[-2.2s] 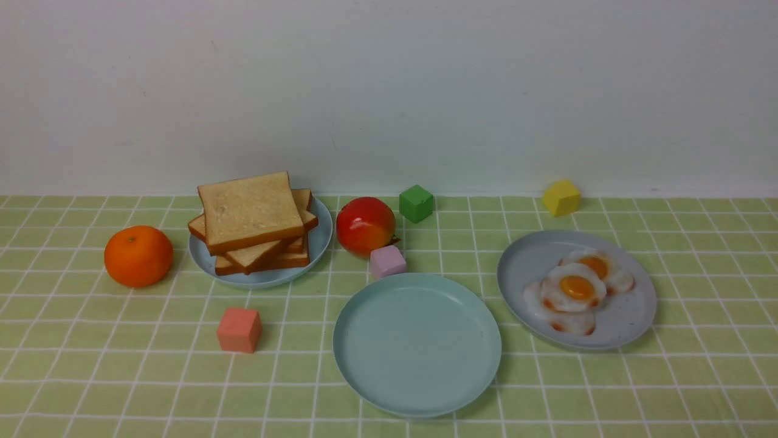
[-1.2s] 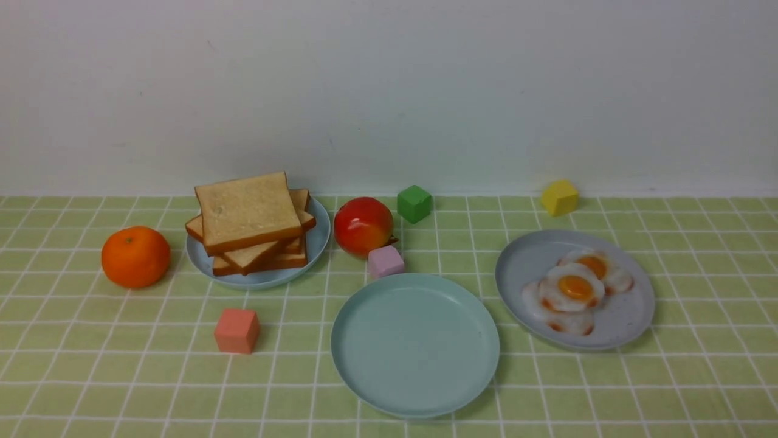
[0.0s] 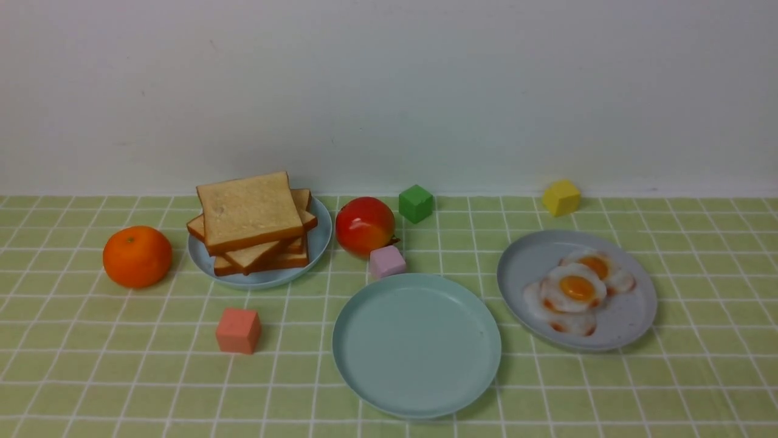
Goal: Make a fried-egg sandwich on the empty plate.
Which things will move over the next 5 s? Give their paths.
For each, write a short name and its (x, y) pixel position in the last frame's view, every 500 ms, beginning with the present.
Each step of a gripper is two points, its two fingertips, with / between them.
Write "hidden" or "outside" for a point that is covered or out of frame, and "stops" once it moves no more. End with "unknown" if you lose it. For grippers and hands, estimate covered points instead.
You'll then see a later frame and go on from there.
slice of toast: (250, 212) (250, 212) (250, 212) (250, 212) (250, 212) (250, 212) (272, 206) (293, 200) (315, 195) (389, 305) (399, 348)
robot's left gripper: outside outside (87, 241)/(112, 224) (152, 192)/(166, 178) (162, 178)/(187, 149) (193, 198)/(215, 175) (204, 192)/(214, 181) (218, 183)/(220, 182) (274, 156)/(275, 155) (387, 261)/(388, 261) (374, 279)/(392, 277)
robot's right gripper: outside outside (768, 158)/outside (624, 299)/(648, 297) (538, 233)/(548, 220) (535, 228)/(544, 216) (534, 220)/(543, 210) (534, 219)/(543, 210) (537, 222)/(548, 212) (551, 202)/(565, 193) (581, 218)/(603, 224)

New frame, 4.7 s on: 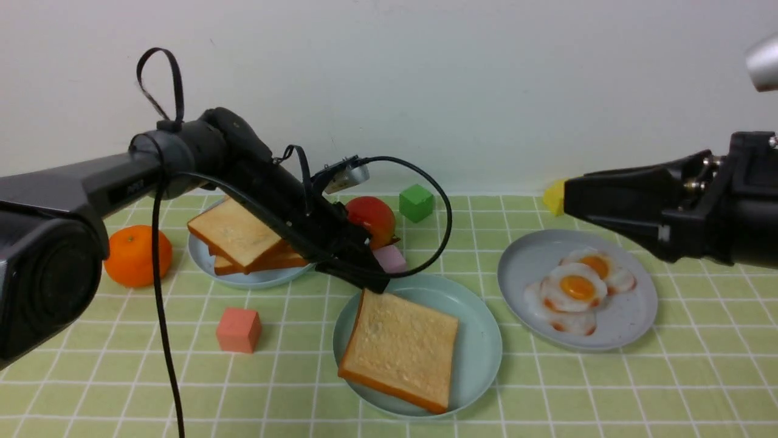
fried egg: (574, 288) (574, 288) (574, 288) (574, 288) (574, 288) (569, 287) (560, 287) (456, 249) (396, 332) (396, 337) (396, 341)
robot's left gripper: (381, 288)/(384, 288) (362, 228)/(391, 225) (416, 162)/(448, 176) (487, 223)/(505, 230) (488, 223)/(505, 229) (484, 223)/(500, 230) (421, 198)/(438, 204) (258, 284)/(277, 289) (256, 343)/(276, 347) (283, 279)/(303, 281) (227, 219)/(237, 208)
robot's right gripper: (565, 197)/(582, 189) (640, 222)/(671, 244) (644, 252)/(672, 287) (621, 277)/(644, 312) (592, 278)/(611, 311) (587, 290)/(596, 309) (583, 298)/(585, 303) (488, 253)/(490, 258) (419, 323)/(426, 329) (494, 256)/(525, 269) (478, 334)/(515, 286)

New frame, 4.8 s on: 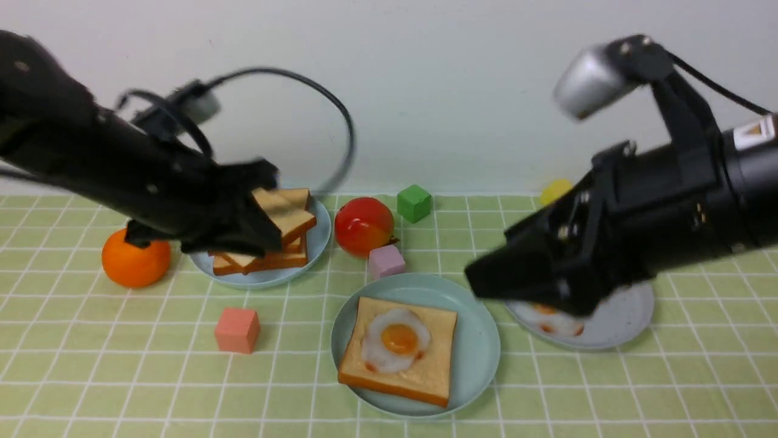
slice of toast: (252, 226) (252, 226) (252, 226) (254, 226) (256, 224) (250, 191) (362, 262) (408, 296) (402, 307) (404, 334) (409, 345)
robot's left gripper: (266, 249)/(279, 244) (168, 219)/(189, 192) (165, 194)/(189, 179) (192, 217)/(211, 207) (211, 227)/(225, 219) (195, 158)/(199, 156) (314, 230)/(318, 229) (371, 276)/(376, 274) (341, 304)/(346, 301) (358, 351)/(363, 347) (319, 324)/(353, 302)
robot's right gripper: (476, 274)/(510, 241) (482, 335)/(523, 290) (475, 335)/(517, 291) (468, 327)/(512, 285) (468, 327)/(512, 285) (470, 327)/(513, 285) (544, 339)/(582, 288) (576, 328)/(576, 327) (560, 323)/(560, 323) stops

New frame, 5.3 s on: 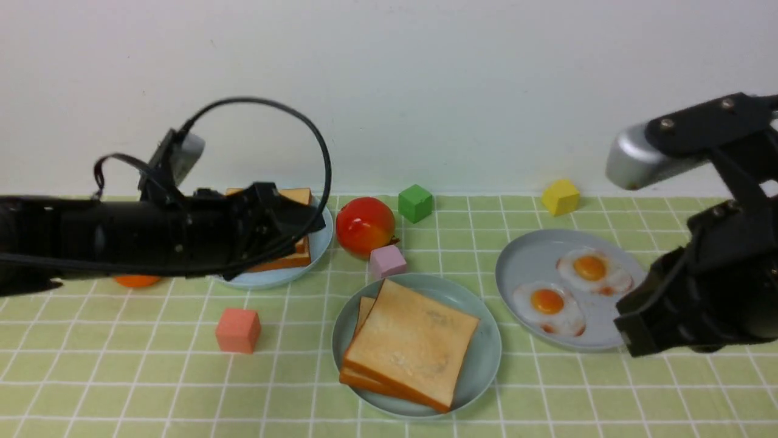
robot's left gripper: (295, 243)/(320, 220) (139, 362)/(139, 362) outside outside outside outside stops
robot's right gripper: (621, 315)/(626, 312) (772, 369)/(777, 366) outside outside outside outside outside outside outside outside outside

